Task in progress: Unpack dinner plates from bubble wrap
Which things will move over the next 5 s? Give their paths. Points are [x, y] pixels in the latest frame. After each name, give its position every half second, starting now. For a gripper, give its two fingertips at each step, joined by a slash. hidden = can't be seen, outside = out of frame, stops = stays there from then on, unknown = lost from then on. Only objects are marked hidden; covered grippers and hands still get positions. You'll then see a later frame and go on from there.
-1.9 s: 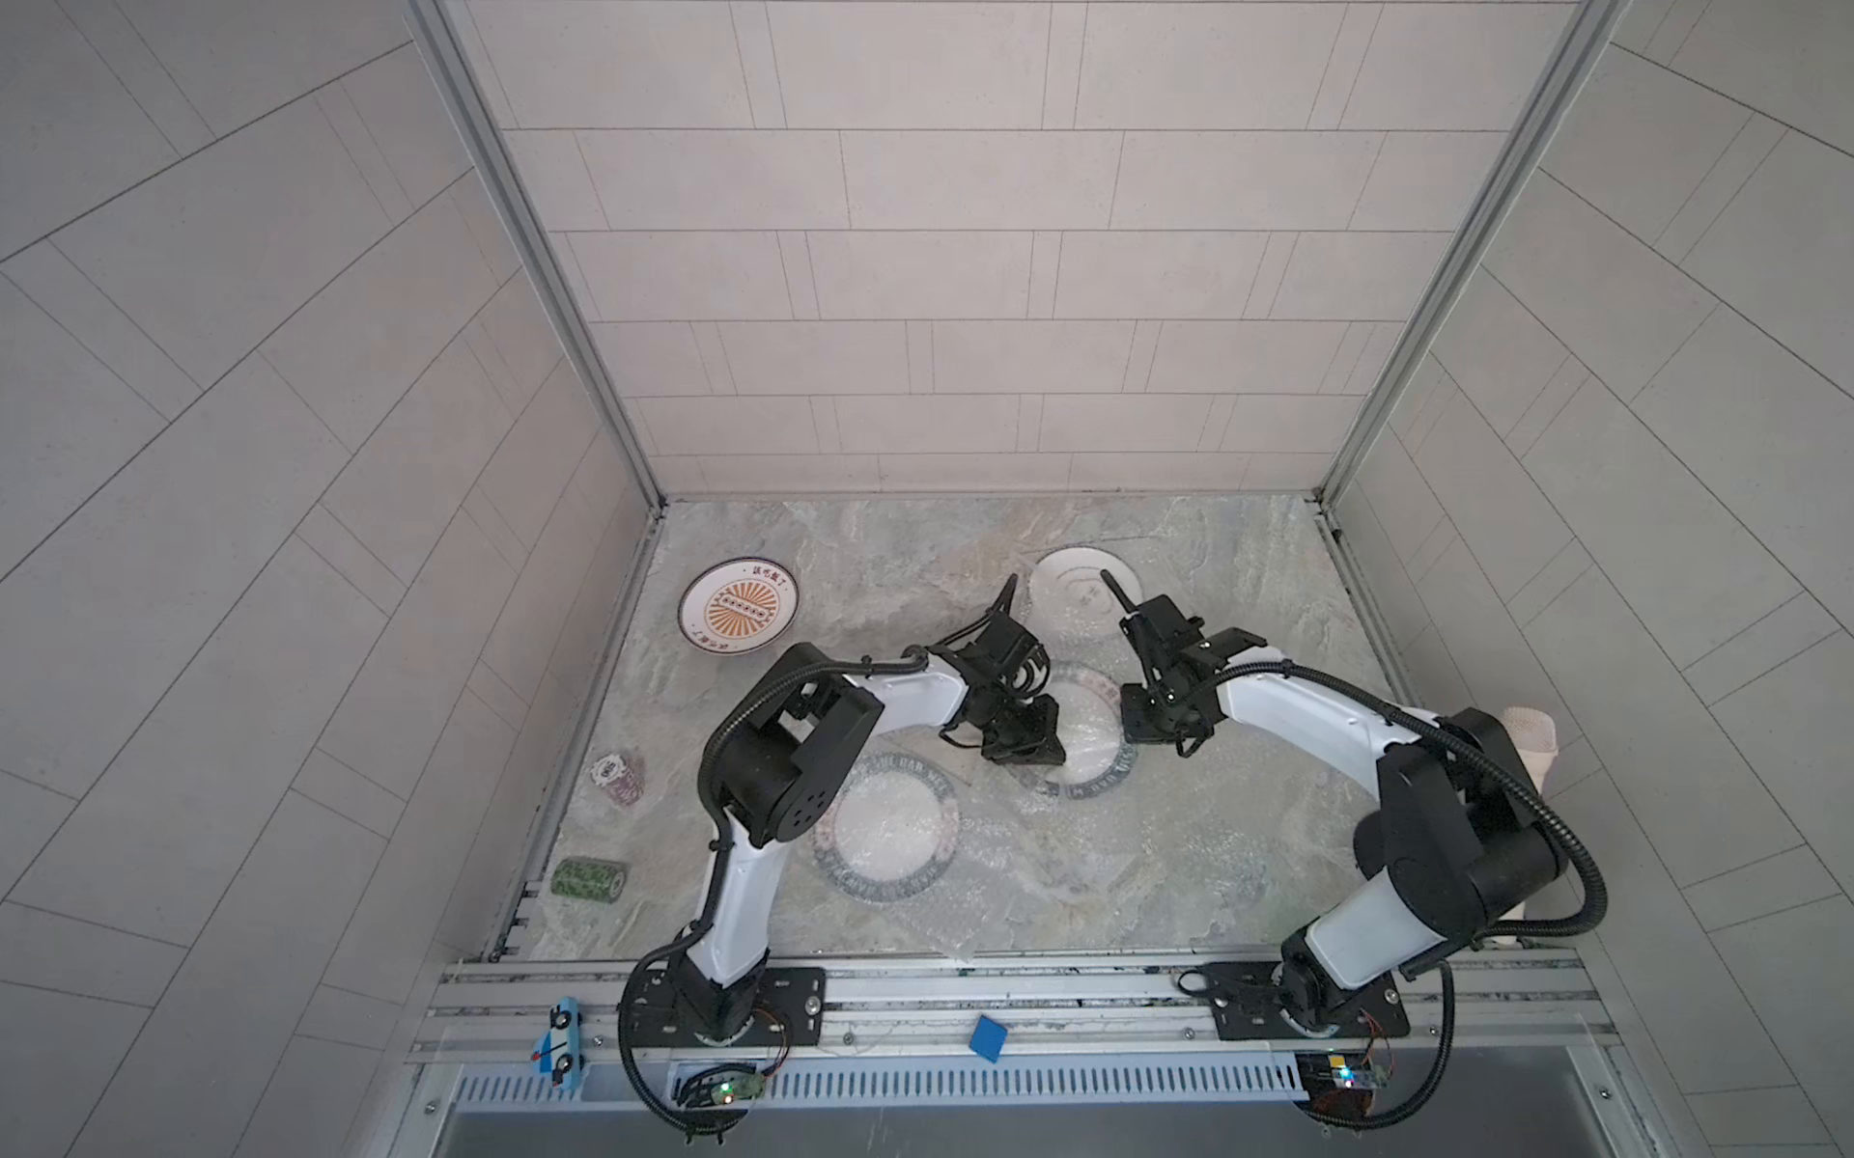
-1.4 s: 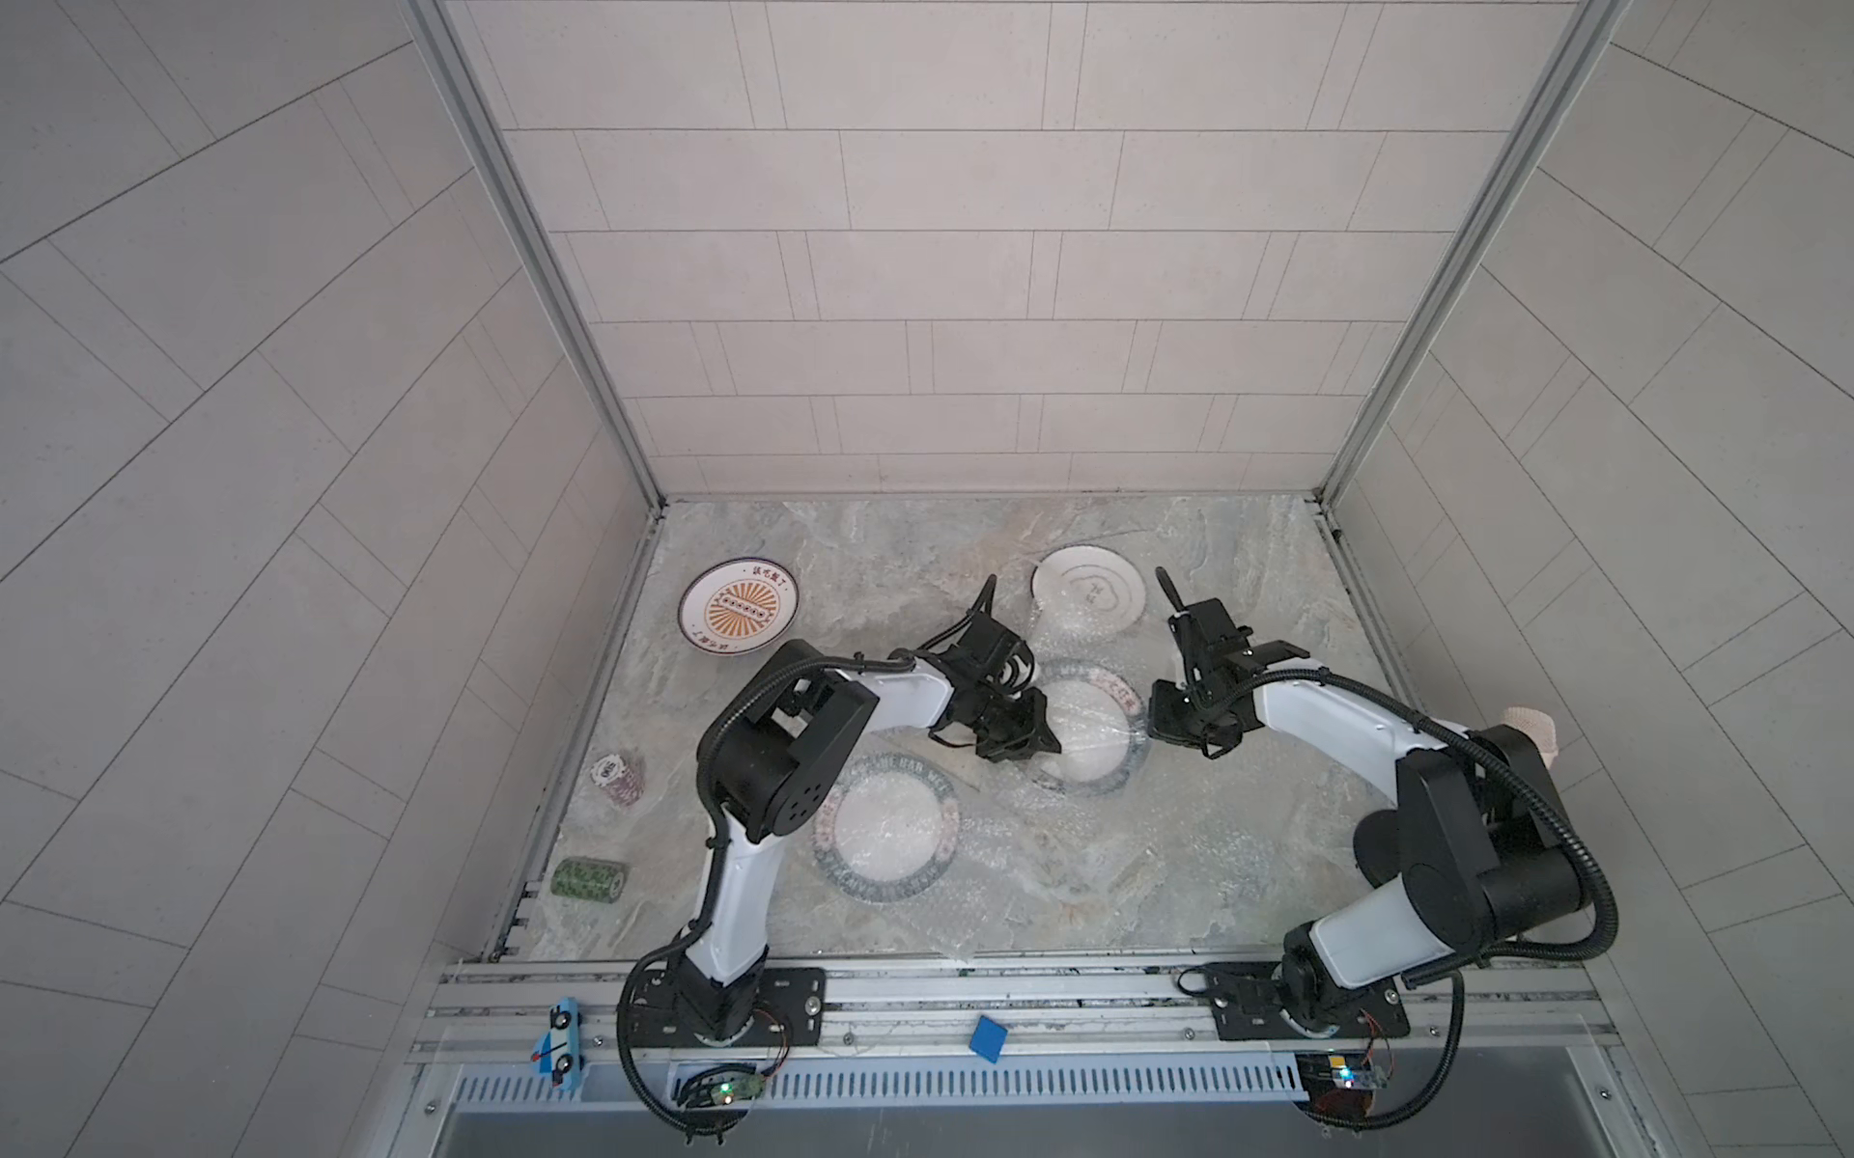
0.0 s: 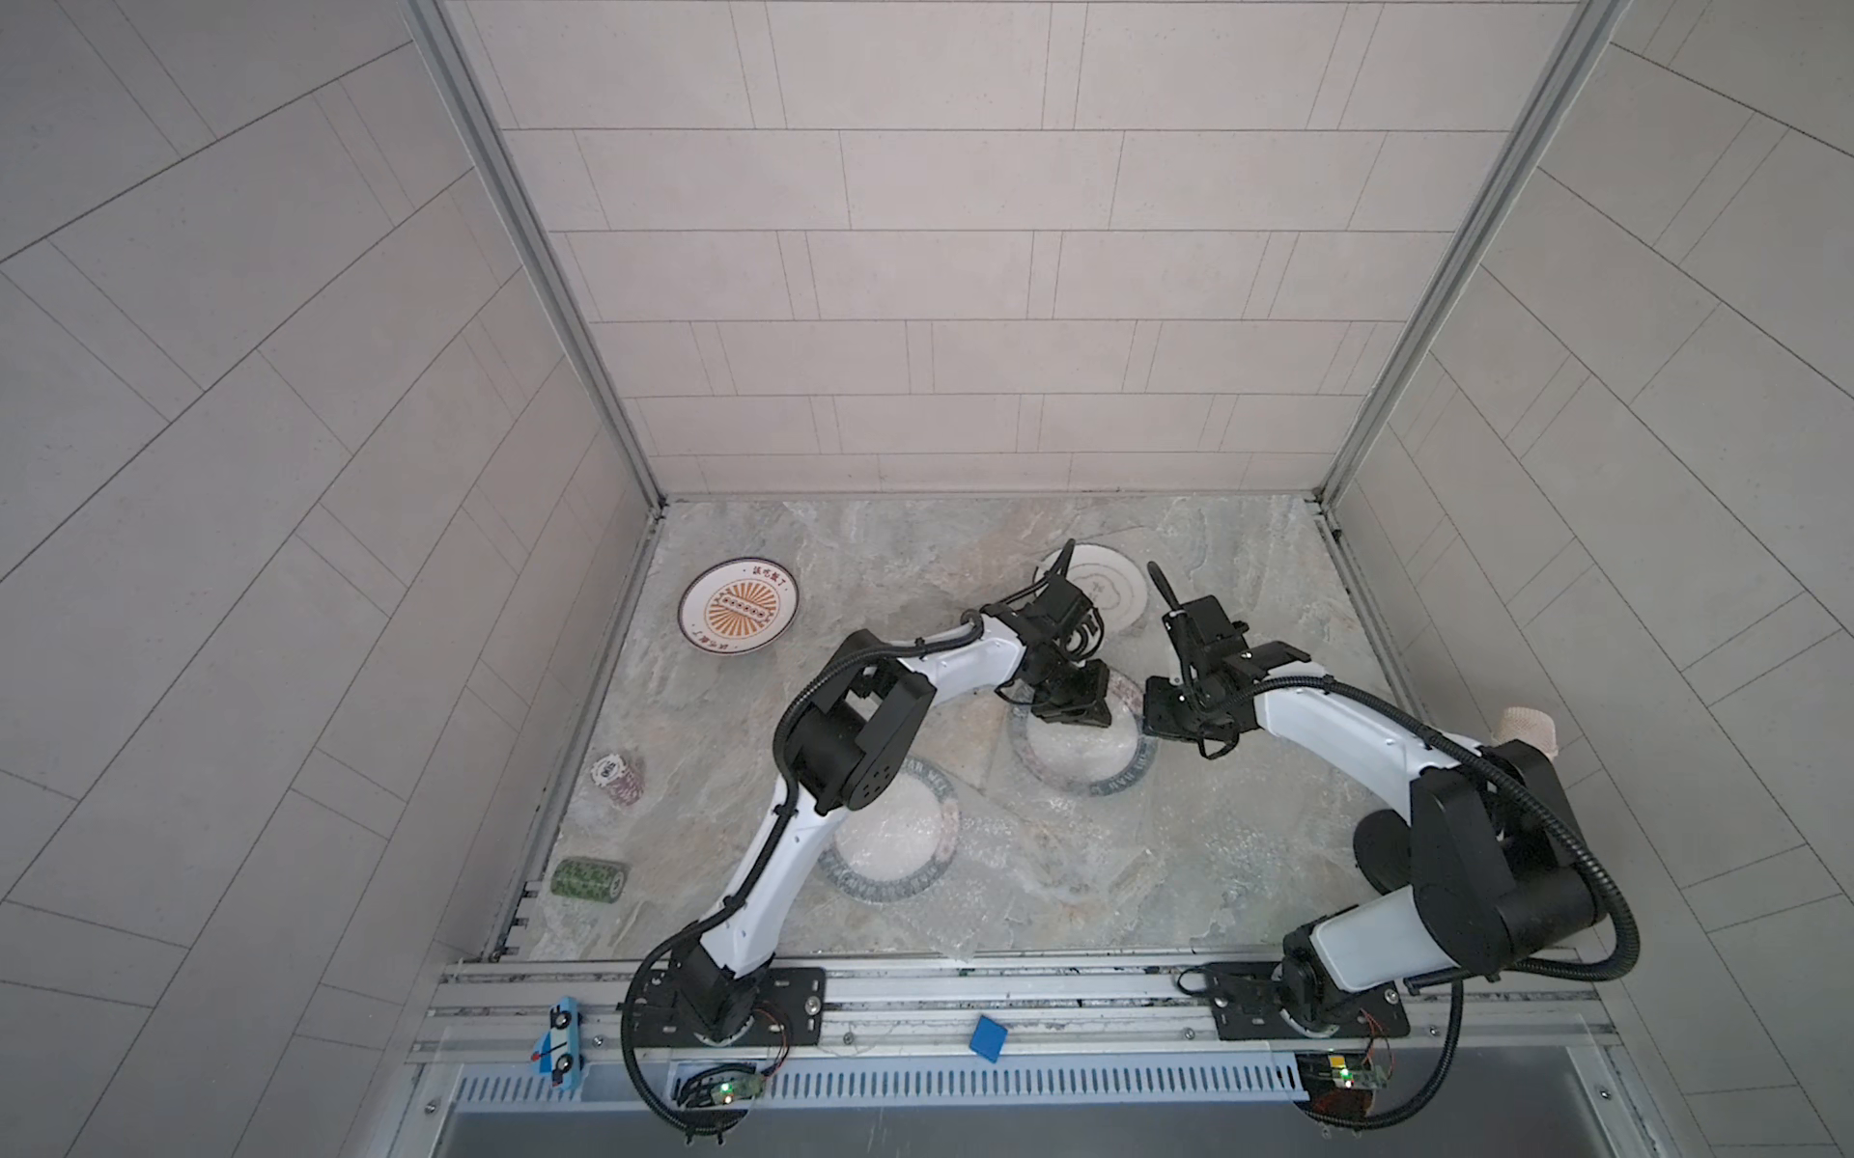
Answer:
right gripper: [1147, 732]/[1144, 718] [1144, 734]/[1141, 720] [1138, 733]/[1134, 719] [1134, 731]/[1128, 716] [1141, 732]/[1137, 718] [1157, 735]/[1154, 721] [1175, 743]/[1172, 731] [1194, 750]/[1191, 739] [1185, 727]/[1180, 714] [1130, 752]/[1124, 738] [1130, 762]/[1123, 748]

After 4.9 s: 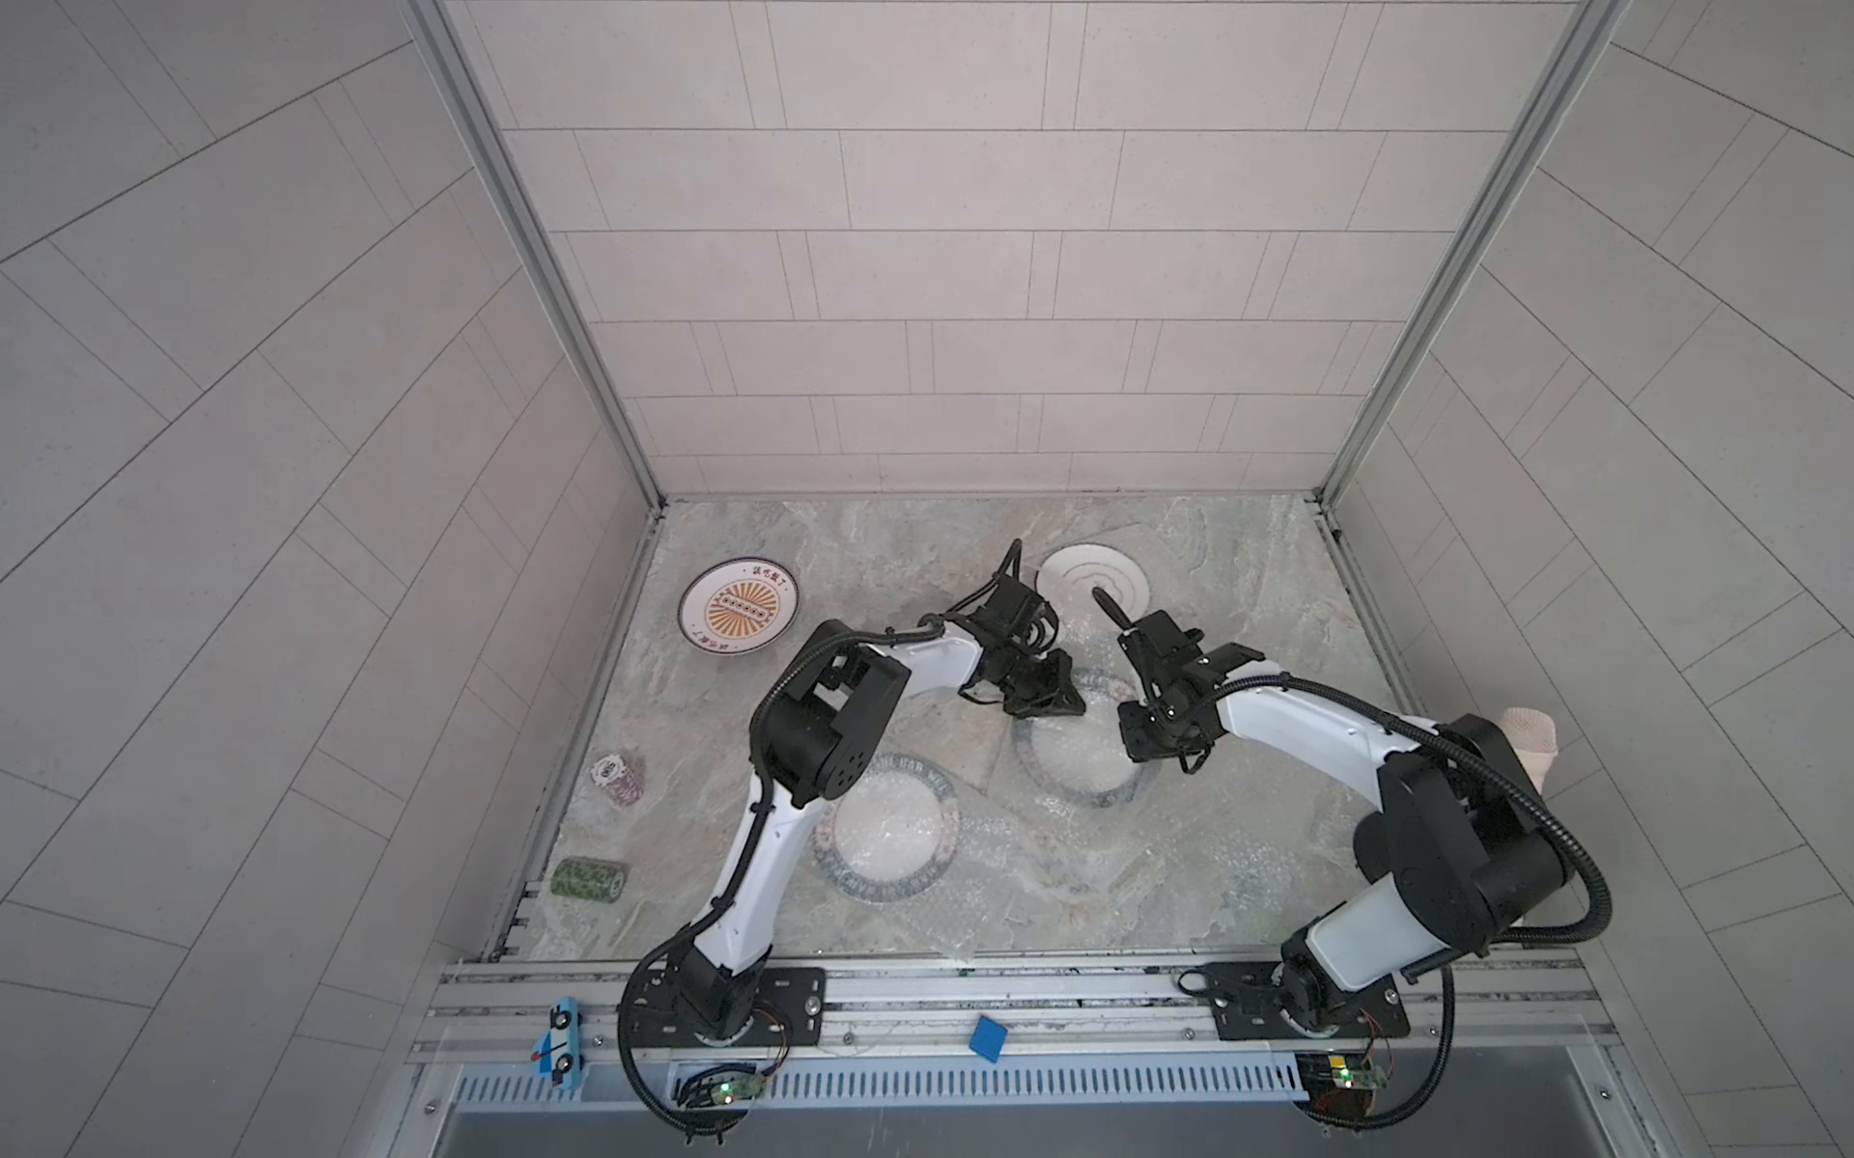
left gripper: [1081, 715]/[1086, 703] [1081, 715]/[1086, 703] [1081, 715]/[1086, 703] [1080, 715]/[1086, 703] [1078, 712]/[1083, 701] [1078, 712]/[1083, 701] [1075, 711]/[1081, 699] [1072, 710]/[1078, 698] [1078, 734]/[1085, 722] [1086, 764]/[1095, 753] [1093, 768]/[1101, 757]
right gripper: [1130, 761]/[1124, 747] [1128, 766]/[1120, 752] [1123, 772]/[1118, 758] [1131, 772]/[1125, 758] [1124, 785]/[1115, 770] [1130, 787]/[1121, 773] [1148, 778]/[1142, 764] [1167, 769]/[1163, 755] [1161, 767]/[1157, 753] stops

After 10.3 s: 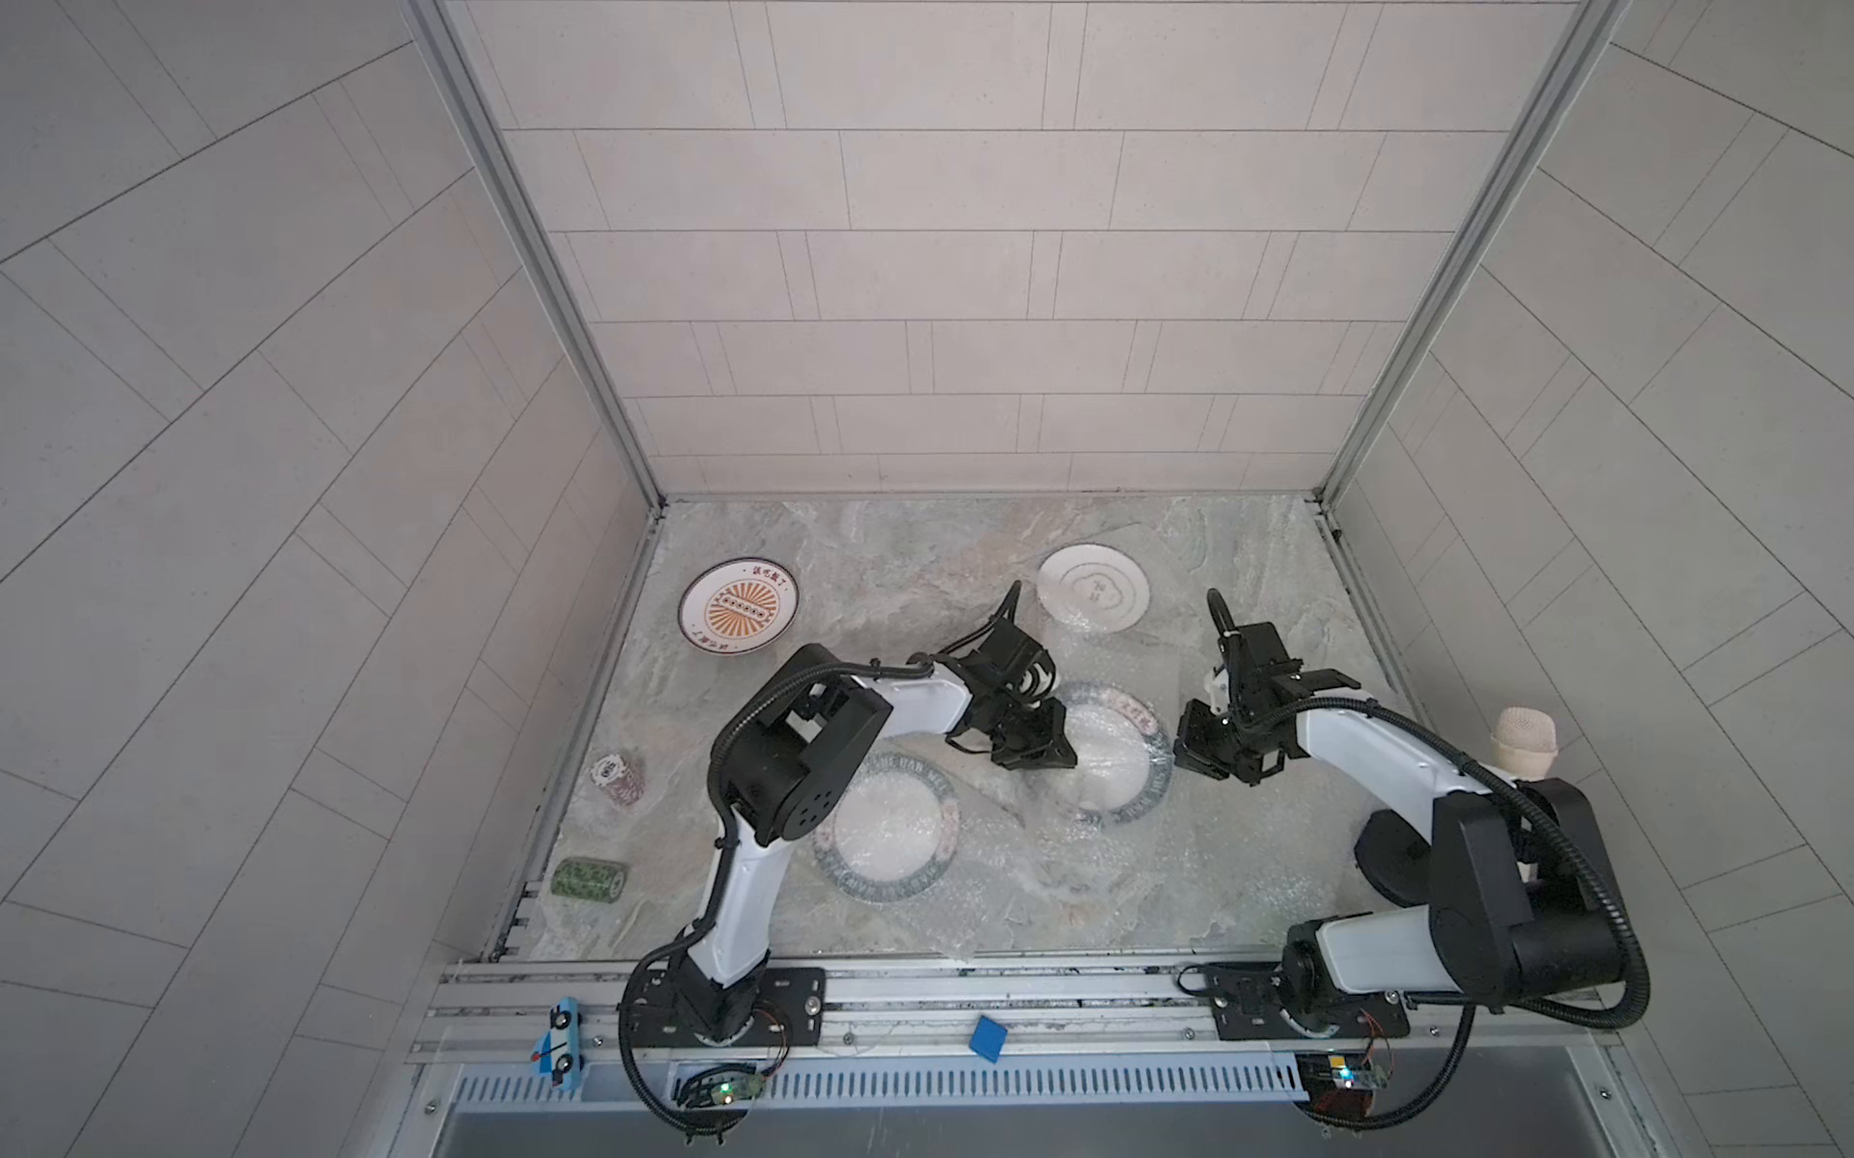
left gripper: [1072, 770]/[1078, 758] [1072, 767]/[1078, 756] [1072, 767]/[1078, 756] [1071, 765]/[1077, 753] [1070, 763]/[1075, 751] [1069, 761]/[1075, 750] [1067, 760]/[1075, 748] [1103, 793]/[1113, 764] [1138, 827]/[1156, 786] [1143, 831]/[1167, 792] [1127, 816]/[1153, 782]
right gripper: [1176, 767]/[1173, 753] [1182, 758]/[1179, 744] [1173, 767]/[1170, 753] [1181, 767]/[1178, 754] [1189, 767]/[1186, 755] [1207, 770]/[1204, 758] [1214, 759]/[1210, 747] [1188, 767]/[1184, 754] [1179, 786]/[1176, 772] [1184, 786]/[1181, 771] [1182, 767]/[1179, 753]

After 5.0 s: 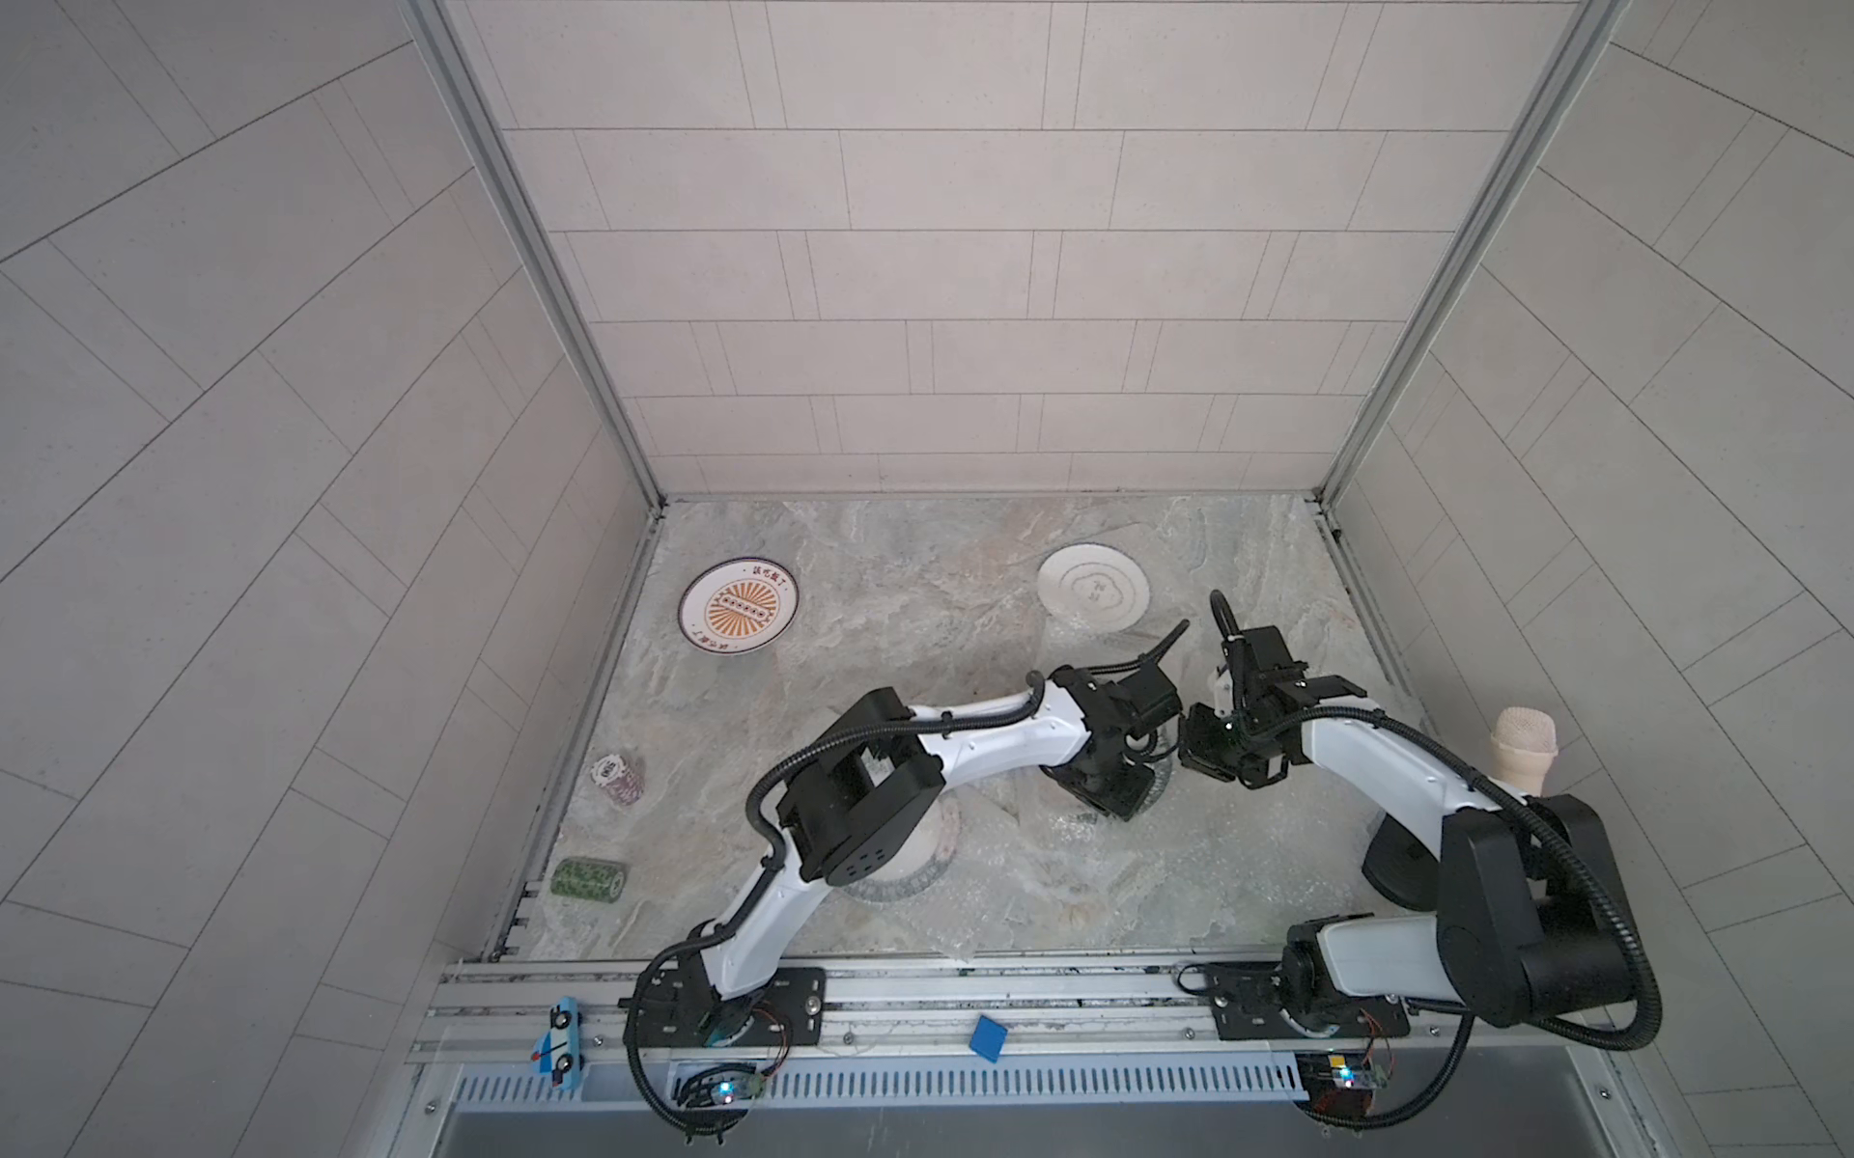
green-rimmed dinner plate: [1101, 750] [1096, 742] [1090, 733] [1071, 749] [1056, 784] [1084, 769] [1089, 766] [1093, 764] [1098, 761] [1112, 742] [1120, 724]
clear bubble wrap sheet: [1101, 747] [1101, 738] [1101, 728] [1092, 748] [1090, 779] [1116, 758] [1119, 753] [1121, 750] [1123, 747] [1135, 735] [1143, 724]
left gripper: [1127, 816]/[1153, 782] [1091, 796]/[1113, 760] [1054, 775]/[1072, 738] [1011, 754]/[1027, 720] [1001, 744]/[1018, 713] [1033, 730]/[1045, 692] [1039, 717]/[1042, 677] [1049, 732]/[1042, 690] [1054, 764]/[1048, 727] [1046, 735]/[1057, 720] [1044, 699]/[1050, 682]
right gripper: [1182, 767]/[1179, 753] [1188, 758]/[1184, 742] [1194, 749]/[1189, 732] [1205, 743]/[1198, 726] [1213, 739]/[1208, 719] [1215, 712]/[1227, 680] [1192, 727]/[1208, 693] [1175, 732]/[1194, 697] [1187, 720]/[1211, 684] [1196, 702]/[1226, 671] [1190, 680]/[1219, 650]

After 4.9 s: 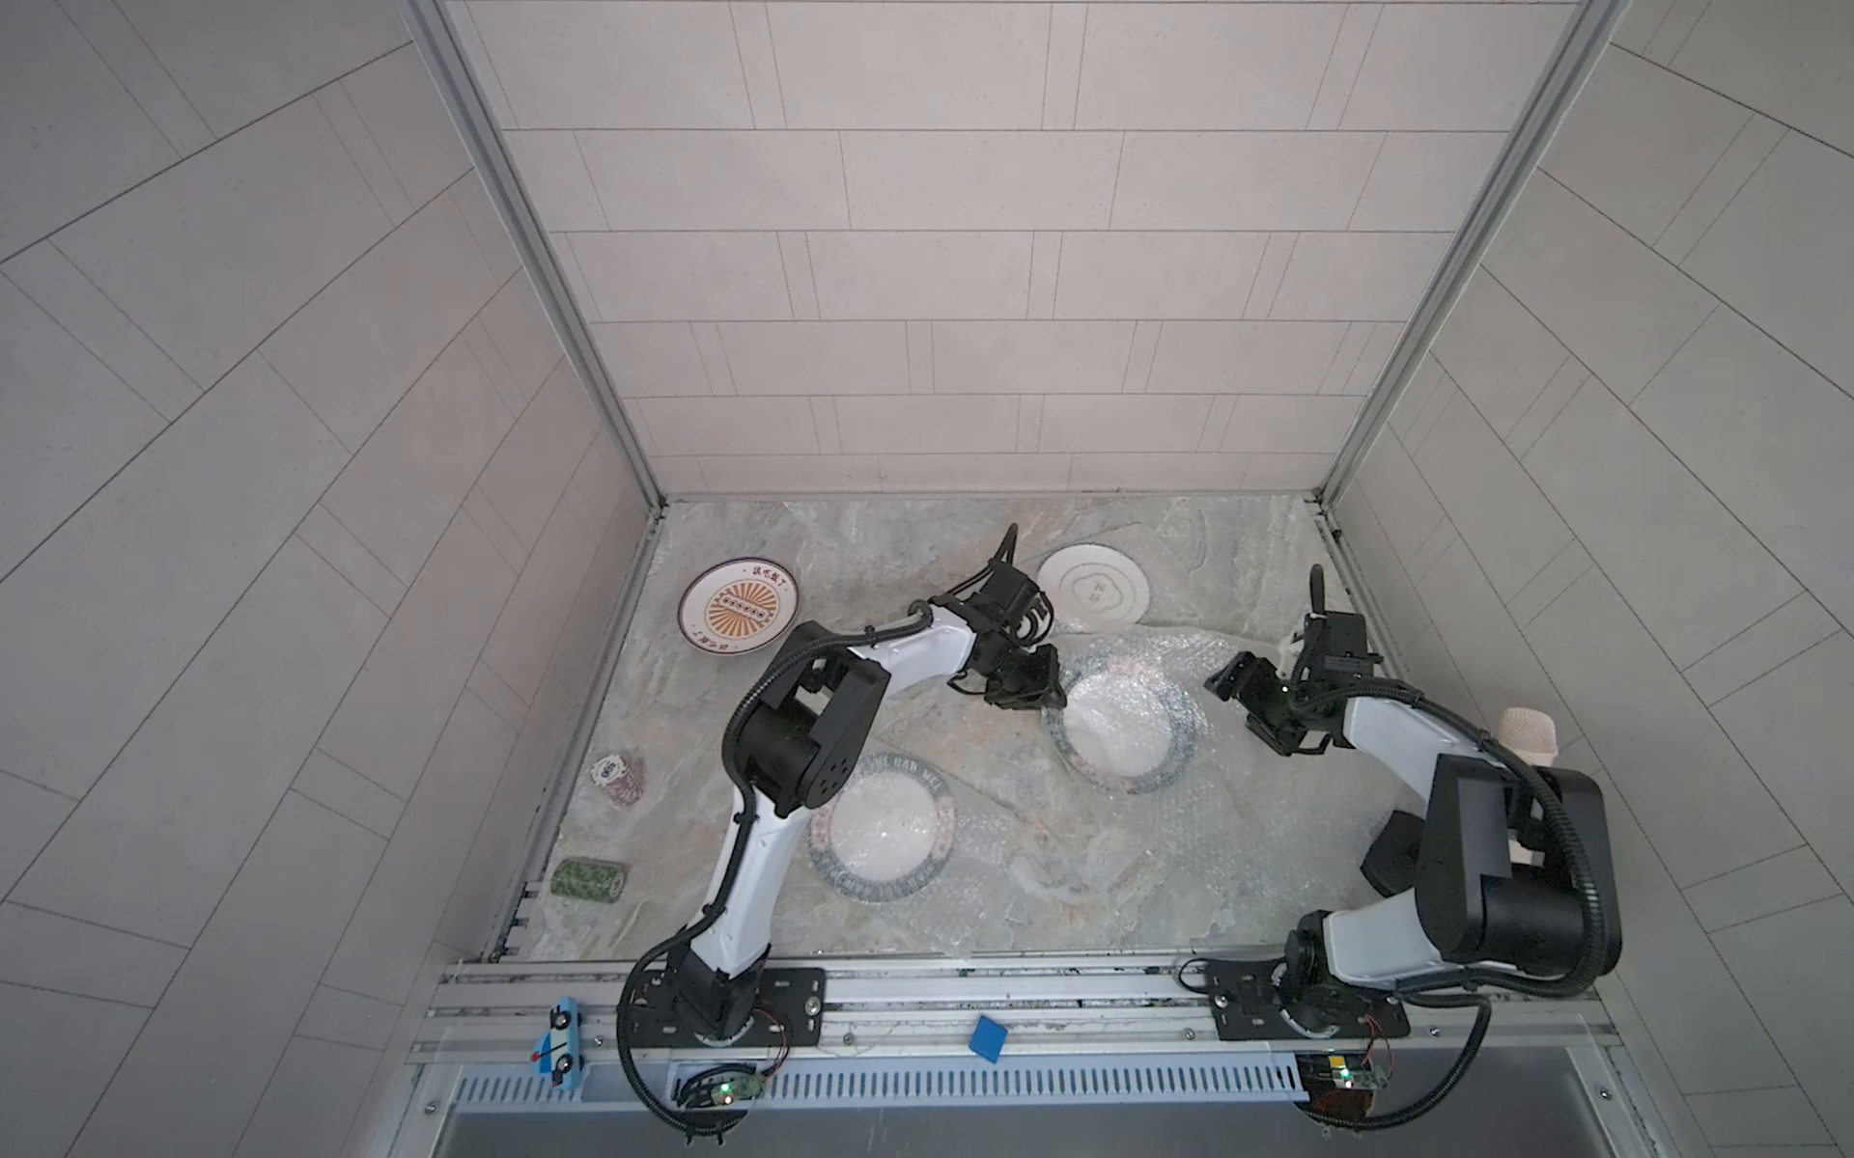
clear bubble wrap sheet: [1144, 724] [1139, 724] [1136, 724] [1320, 728] [1390, 730] stops
left gripper: [1057, 709]/[1066, 695] [993, 656]/[984, 632] [903, 605]/[880, 573] [853, 597]/[827, 567] [934, 641]/[916, 604] [1023, 709]/[1014, 665] [1028, 746]/[1022, 701] stops
right gripper: [1205, 686]/[1240, 657] [1129, 654]/[1134, 623] [1008, 649]/[986, 619] [917, 709]/[898, 680] [1018, 699]/[1016, 666] [1138, 714]/[1146, 672] [1149, 776]/[1149, 728] [1141, 790]/[1139, 744] [1173, 745]/[1172, 698] [1209, 724]/[1225, 682] [1225, 684]/[1251, 644]

